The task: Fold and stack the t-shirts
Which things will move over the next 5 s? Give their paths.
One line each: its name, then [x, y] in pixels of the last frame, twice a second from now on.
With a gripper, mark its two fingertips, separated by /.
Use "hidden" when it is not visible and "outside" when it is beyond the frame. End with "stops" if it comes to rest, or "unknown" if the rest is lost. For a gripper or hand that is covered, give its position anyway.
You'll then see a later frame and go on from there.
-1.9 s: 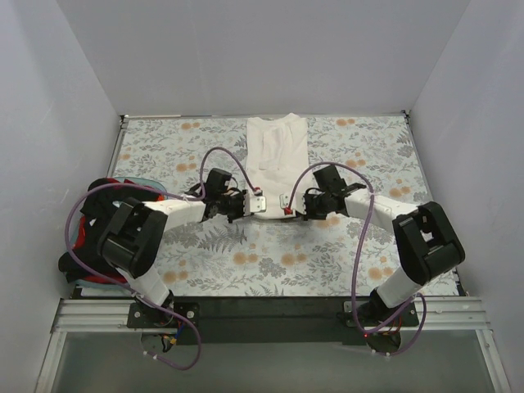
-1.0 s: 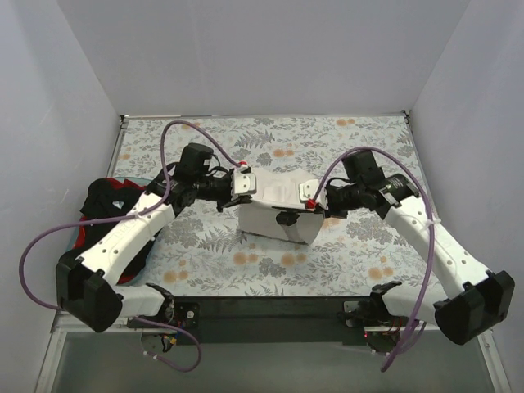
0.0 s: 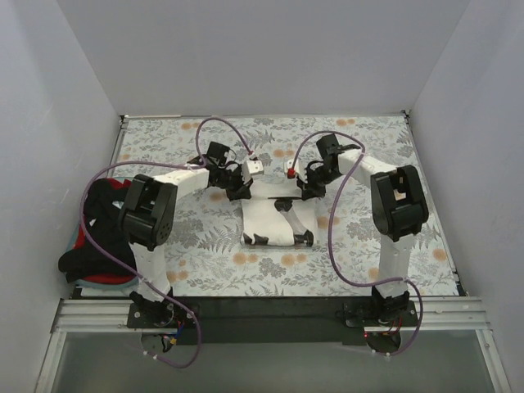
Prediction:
white t-shirt with black print: [279, 214] [278, 234] [278, 234] [278, 234] [278, 234] [278, 234] [278, 234] [278, 231] stops
robot's left gripper: [253, 202]/[253, 202] [260, 210]/[264, 213] [277, 214]/[280, 218] [279, 211]/[283, 215] [280, 215]/[282, 216] [280, 220]/[280, 220] [280, 217]/[280, 217] [284, 204]/[284, 204] [283, 200]/[283, 200] [281, 202]/[281, 202] [281, 186]/[285, 196]
robot's right gripper: [302, 198]/[302, 198] [302, 200]/[303, 195] [294, 187]/[295, 186] [293, 185]/[293, 185] [292, 185]/[292, 185] [283, 193]/[284, 192] [276, 214]/[276, 214] [276, 215]/[276, 215] [276, 216]/[276, 215] [277, 206]/[280, 203] [294, 172]/[303, 164]

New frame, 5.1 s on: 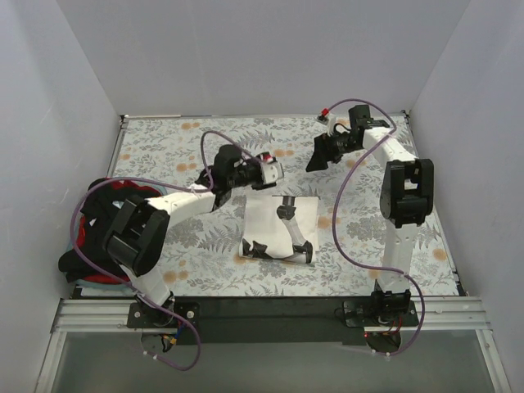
white t-shirt with black print: [280, 229] [280, 229] [280, 226] [282, 211] [282, 202] [282, 202] [282, 202] [281, 202] [254, 186] [208, 162] [170, 147]
robot's left gripper: [278, 173]/[283, 182] [251, 187]/[259, 185] [255, 195]/[257, 195] [255, 178]/[255, 178] [251, 178]/[255, 168] [275, 225]/[280, 210] [261, 221]/[265, 207] [287, 191]/[306, 178] [267, 202]/[287, 191] [202, 168]/[219, 156] [166, 154]/[183, 142]
robot's right gripper: [304, 169]/[315, 162] [307, 191]/[315, 185] [310, 200]/[311, 199] [311, 180]/[311, 180] [309, 176]/[320, 170] [284, 223]/[291, 228] [295, 224]/[301, 230] [340, 186]/[353, 184] [341, 201]/[355, 198] [342, 202]/[357, 200] [344, 203]/[358, 201]

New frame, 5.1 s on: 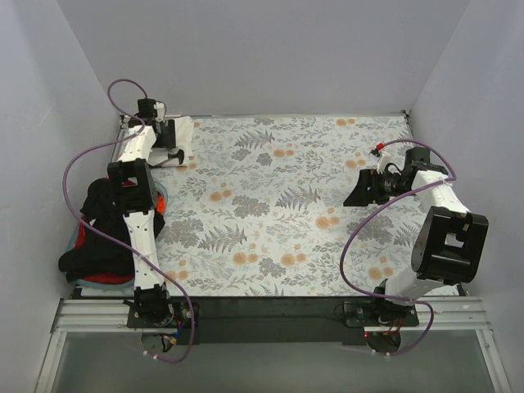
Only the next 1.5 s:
white t-shirt with black print: [160, 142] [153, 142] [149, 143] [148, 143]
robot's left gripper: [156, 154]/[173, 142] [145, 151]/[164, 140] [178, 108]/[202, 97] [221, 200]/[243, 188]
robot's right gripper: [344, 203]/[359, 201] [345, 200]/[359, 198] [355, 164]/[373, 159] [346, 206]/[367, 200]

